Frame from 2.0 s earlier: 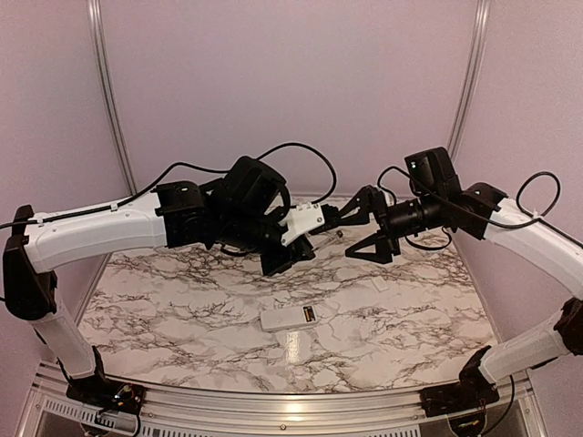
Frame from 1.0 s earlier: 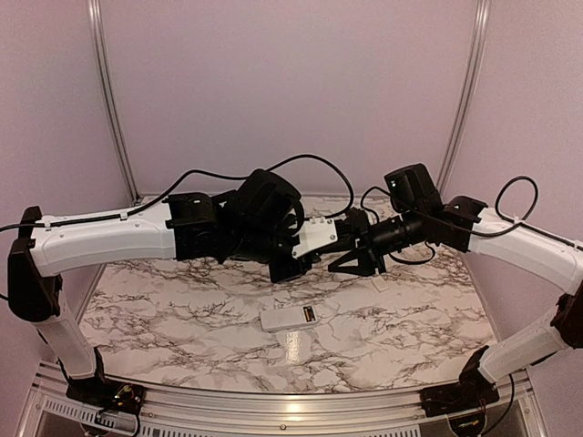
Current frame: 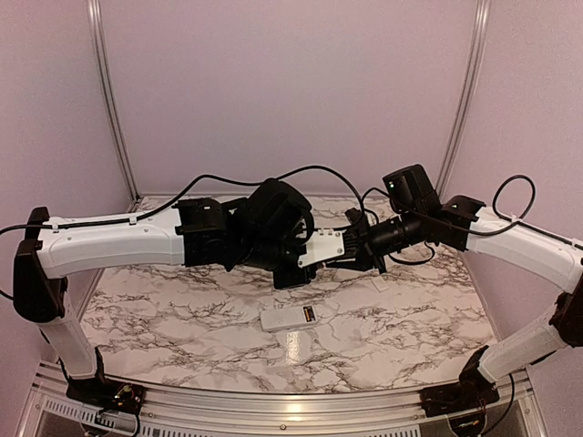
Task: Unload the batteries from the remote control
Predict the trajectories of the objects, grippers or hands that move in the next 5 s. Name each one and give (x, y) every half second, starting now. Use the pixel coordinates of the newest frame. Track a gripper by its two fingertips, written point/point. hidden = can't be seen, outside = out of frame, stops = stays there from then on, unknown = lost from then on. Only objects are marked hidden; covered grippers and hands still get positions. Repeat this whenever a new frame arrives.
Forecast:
clear-handled screwdriver: hidden hidden (332, 265) (334, 267) (337, 265) (333, 276) (330, 286) (328, 294) (326, 297) stops
robot's left gripper: (320, 261)/(321, 267) (323, 262)/(324, 267) (301, 234)/(321, 279) (267, 224)/(302, 255) (237, 262)/(272, 271) (246, 311)/(279, 315) (254, 321)/(283, 323) (256, 323)/(284, 324) stops
robot's right gripper: (322, 258)/(325, 263) (326, 259)/(329, 263) (328, 257)/(331, 260) (334, 263)/(336, 266) (340, 260)/(343, 262) (332, 278)/(336, 278) (328, 286)/(332, 286) (327, 294)/(331, 294) (324, 297)/(328, 297) (322, 302)/(326, 301) (322, 302)/(326, 301)

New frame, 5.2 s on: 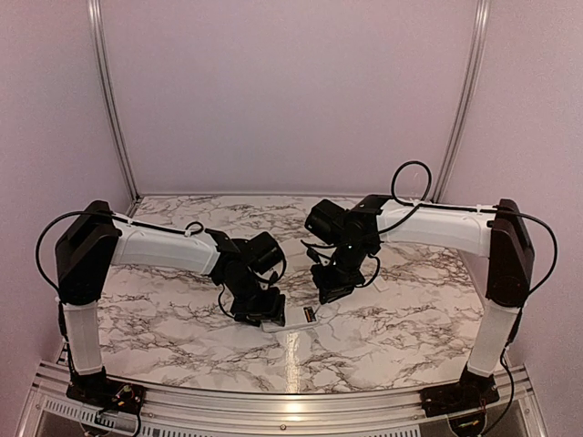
clear-handled screwdriver: (322, 300) (323, 300) (325, 301) (326, 301) (331, 301) (334, 301) (334, 298) stops
robot's left gripper: (259, 324)/(283, 324) (264, 320)/(287, 319) (265, 318)/(287, 317) (265, 321)/(282, 321) (265, 321)/(281, 321) (264, 320)/(282, 320) (258, 312)/(282, 314) (266, 304)/(290, 315) (264, 272)/(288, 299) (276, 287)/(284, 321) (279, 296)/(284, 327)
robot's right gripper: (322, 302)/(326, 301) (323, 302)/(327, 301) (324, 303)/(328, 302) (325, 303)/(329, 302) (332, 303)/(335, 303) (334, 302)/(337, 301) (334, 297)/(338, 297) stops

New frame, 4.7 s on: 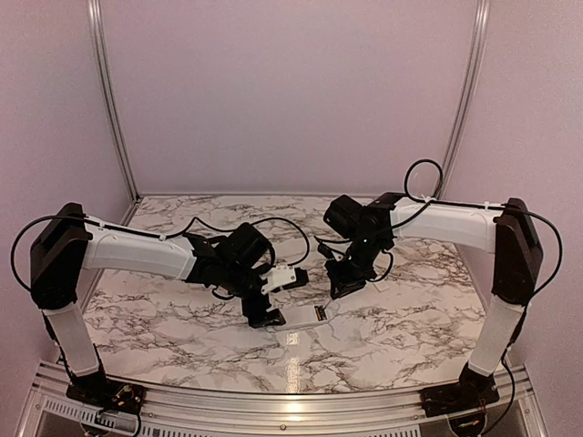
white remote control: (300, 317) (300, 317) (300, 317) (301, 317) (301, 317) (300, 316) (295, 313) (291, 310) (289, 310) (287, 312) (287, 320)
clear-handled screwdriver: (333, 296) (333, 296) (334, 297) (333, 296) (332, 296) (331, 295) (328, 294) (325, 296) (323, 296) (323, 289) (328, 283)
black and gold battery: (322, 313) (322, 313) (322, 313) (323, 313) (323, 313) (322, 311) (318, 308) (315, 315) (319, 330) stops
black and gold battery: (318, 314) (318, 314) (318, 314) (319, 314) (319, 314) (318, 312) (313, 308) (309, 306) (306, 306) (303, 307) (303, 314)
robot's left gripper: (278, 291)/(284, 324) (281, 298)/(287, 327) (286, 304)/(291, 330) (287, 312)/(291, 331) (287, 311)/(291, 331) (285, 308)/(290, 329) (279, 302)/(284, 324) (275, 302)/(281, 323) (274, 303)/(281, 324) (273, 303)/(280, 323) (270, 315)/(277, 335)
robot's right gripper: (333, 297)/(337, 296) (333, 297)/(337, 297) (334, 298)/(338, 297) (332, 298)/(336, 297) (333, 298)/(336, 297) (330, 297)/(333, 297) (326, 295)/(330, 295) (325, 296)/(329, 296) (321, 300)/(324, 300) (319, 294)/(323, 293) (328, 282)/(331, 282)

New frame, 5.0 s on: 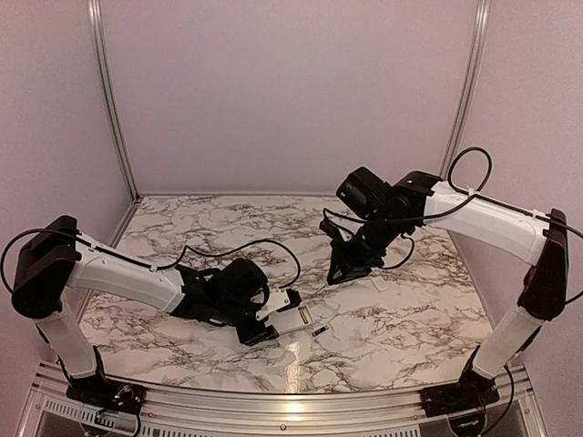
white remote control: (287, 321) (282, 328) (280, 328) (279, 329) (278, 330) (278, 330) (278, 330) (279, 329) (280, 329) (282, 327) (284, 326)
clear-handled screwdriver: (330, 282) (332, 289) (329, 291) (326, 291) (323, 293) (320, 304) (320, 309) (321, 314) (324, 315) stops
robot's left gripper: (270, 316)/(277, 336) (266, 324)/(273, 344) (262, 317)/(274, 344) (253, 290)/(276, 321) (221, 293)/(247, 306) (232, 325)/(252, 330) (247, 333)/(267, 336) (258, 325)/(278, 328) (247, 321)/(269, 325) (241, 328)/(263, 333) (248, 329)/(271, 333)
robot's right gripper: (329, 282)/(333, 282) (332, 290)/(335, 289) (328, 292)/(331, 292) (327, 291)/(330, 291) (323, 292)/(326, 292) (319, 305)/(322, 304) (319, 308)/(322, 308) (320, 312)/(323, 312) (322, 313)/(325, 313) (325, 322)/(328, 322) (325, 318)/(328, 317)

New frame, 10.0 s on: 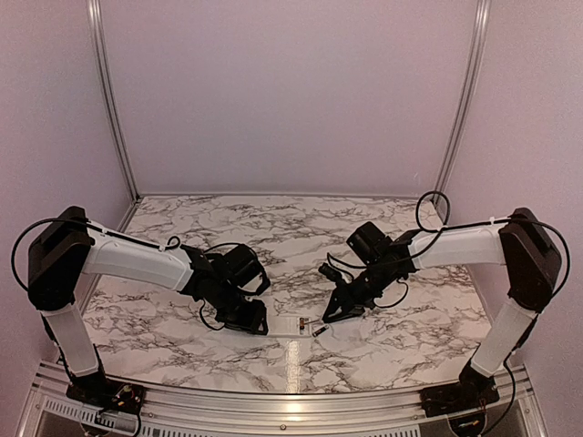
clear-handled screwdriver: (325, 319) (325, 315) (325, 313) (324, 311) (324, 309) (324, 300) (319, 290) (323, 297) (325, 292) (324, 283) (307, 280)
black and gold battery: (302, 324) (303, 323) (305, 322) (305, 322) (306, 321) (303, 322) (299, 327) (278, 360) (268, 378) (273, 370) (274, 368)
robot's left gripper: (253, 331)/(266, 334) (255, 330)/(268, 333) (257, 330)/(269, 332) (257, 330)/(269, 333) (258, 329)/(270, 332) (260, 329)/(271, 331) (260, 329)/(271, 331) (260, 329)/(271, 331) (248, 322)/(277, 328) (253, 279)/(276, 304) (279, 272)/(286, 302)
robot's right gripper: (325, 320)/(327, 320) (325, 315)/(328, 315) (325, 313)/(328, 313) (323, 311)/(326, 311) (324, 308)/(326, 308) (322, 298)/(325, 298) (318, 289)/(321, 289) (323, 297)/(326, 297) (324, 292)/(327, 292) (324, 283)/(327, 283) (308, 280)/(310, 281)

